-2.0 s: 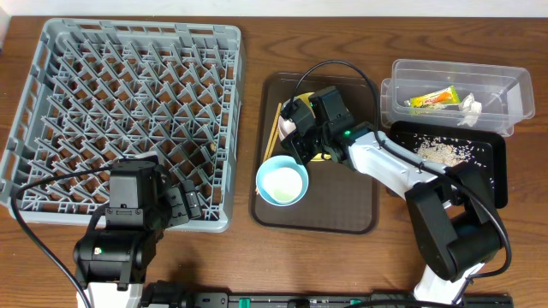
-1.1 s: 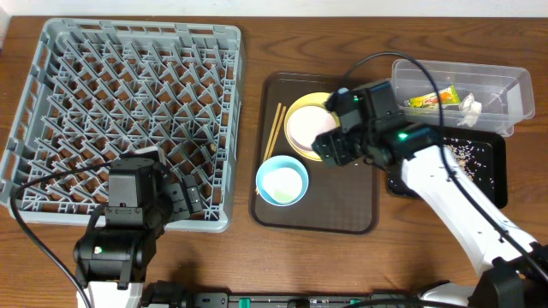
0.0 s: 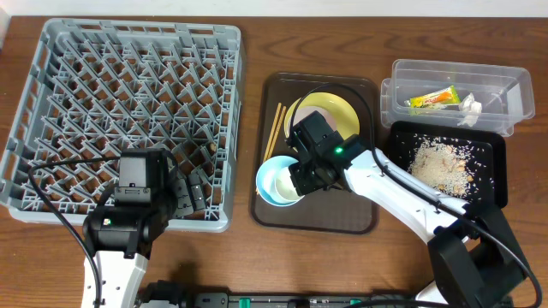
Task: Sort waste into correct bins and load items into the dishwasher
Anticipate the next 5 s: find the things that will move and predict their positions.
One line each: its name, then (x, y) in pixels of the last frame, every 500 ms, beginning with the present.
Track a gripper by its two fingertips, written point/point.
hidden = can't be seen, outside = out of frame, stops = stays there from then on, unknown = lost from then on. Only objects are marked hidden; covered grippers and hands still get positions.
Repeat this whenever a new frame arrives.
white cup: (287, 184) (316, 145) (318, 137) (318, 133) (322, 134) (319, 137) (312, 139) (277, 137) (205, 141) (154, 133) hidden
robot's left gripper: (155, 194)/(197, 188) (174, 174)/(214, 170) (241, 114)/(261, 114) (294, 126)/(306, 128) (318, 133)/(327, 137) (323, 137)/(330, 138) (323, 135)/(330, 141) (276, 126)/(291, 133) (192, 149)/(218, 145) (129, 141)/(162, 135) (139, 148)/(169, 143)
robot's right gripper: (299, 180)/(299, 180) (329, 141)/(329, 141) (327, 131)/(327, 131) (323, 122)/(323, 122) (323, 124)/(323, 124) (313, 130)/(313, 130) (312, 134)/(311, 128) (325, 144)/(334, 141) (338, 151)/(352, 149) (342, 154)/(358, 151) (343, 155)/(358, 152)

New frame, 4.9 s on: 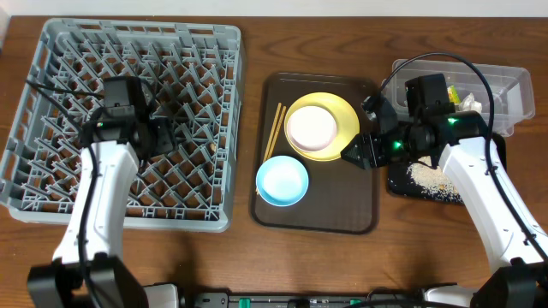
light blue bowl: (282, 181) (282, 181) (282, 181) (282, 181) (282, 181) hidden (280, 178) hidden hidden (179, 30) (184, 49)
robot's left gripper: (136, 144)/(166, 139) (142, 154)/(171, 149) (130, 149)/(169, 142) (190, 144)/(229, 148) (272, 166)/(305, 185) (290, 186)/(310, 202) (299, 194)/(303, 196) (303, 183)/(304, 184) (249, 79)/(250, 80) (184, 12)/(184, 12) (182, 36)/(182, 36)
robot's right gripper: (343, 155)/(358, 152) (343, 155)/(358, 152) (343, 155)/(358, 152) (356, 162)/(375, 161) (380, 163)/(409, 167) (383, 164)/(412, 168) stops

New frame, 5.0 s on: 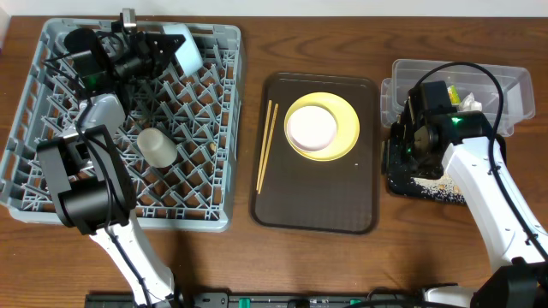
white cup: (158, 148) (158, 148) (151, 158) (138, 170) stops
light blue bowl: (184, 49) (168, 60) (164, 80) (154, 92) (150, 91) stops
pale pink bowl: (311, 127) (311, 127) (311, 127) (311, 127) (311, 127) hidden hidden hidden (310, 128) (306, 126) (285, 110)
grey dish rack: (126, 124) (126, 124) (122, 133) (110, 146) stops
robot's left gripper: (182, 36)/(182, 36) (160, 53)/(160, 43) (153, 82)/(156, 65) (135, 95)/(151, 77) (114, 110)/(141, 92) (155, 91)/(194, 86) (264, 100)/(299, 114) (320, 125)/(349, 145) (326, 144)/(334, 149) (326, 143)/(327, 144) (306, 111)/(307, 111)
robot's right gripper: (383, 166)/(412, 170) (384, 168)/(412, 171) (385, 171)/(412, 174) (385, 171)/(412, 174) (385, 172)/(413, 175) (385, 172)/(413, 176) (391, 180)/(422, 186) (413, 184)/(445, 194) stops

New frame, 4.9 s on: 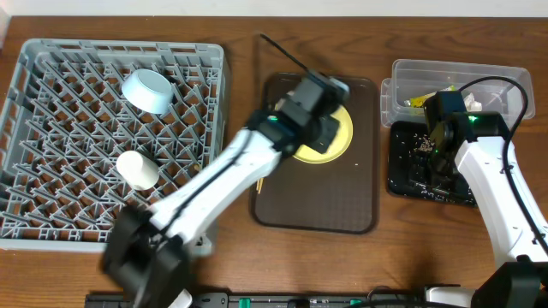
pale pink bowl: (298, 115) (233, 92) (191, 104) (171, 113) (174, 116) (169, 130) (166, 140) stops
robot's left gripper: (320, 119)/(321, 119) (241, 89)/(242, 89) (190, 89)/(190, 89) (169, 96)/(169, 96) (171, 98)/(171, 98) (159, 110)/(159, 108) (135, 149)/(143, 130) (122, 120)/(146, 106) (229, 106)/(265, 116) (305, 128)/(333, 147) (312, 143)/(337, 165)

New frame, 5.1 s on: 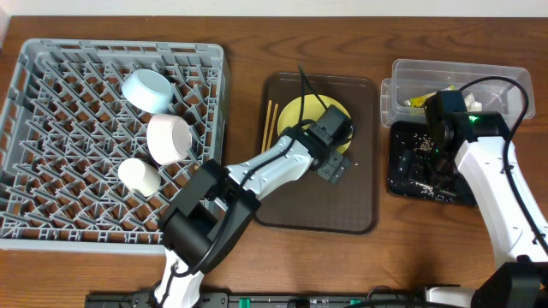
yellow plate: (315, 128) (308, 135) (301, 142) (297, 149) (295, 106) (235, 86) (210, 94) (209, 108) (208, 114) stops
robot's left gripper: (313, 147)/(338, 168) (325, 163)/(330, 169) (327, 168)/(329, 170) (327, 171)/(328, 171) (325, 130)/(326, 130) (248, 86)/(249, 86) (210, 83)/(210, 83) (195, 95)/(202, 87) (174, 106)/(194, 96) (200, 112)/(240, 119) (251, 134)/(287, 149)

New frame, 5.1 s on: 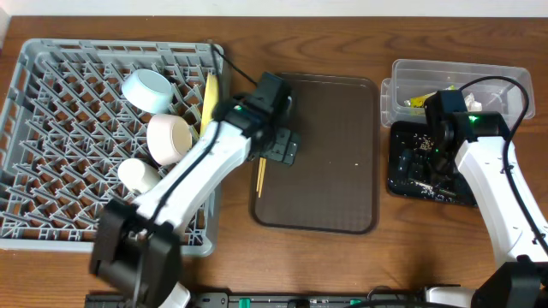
wooden chopstick: (265, 151) (265, 151) (265, 151) (265, 151) (266, 152) (269, 152) (280, 153) (285, 153) (262, 147) (235, 143) (192, 141)
robot's left gripper: (253, 137)/(289, 152) (260, 143)/(293, 156) (262, 145)/(296, 156) (271, 147)/(303, 157) (266, 147)/(297, 156) (268, 151)/(295, 159) (282, 157)/(287, 158) (288, 162)/(289, 162) (275, 160)/(277, 161) (220, 153)/(221, 153) (188, 153)/(190, 153)

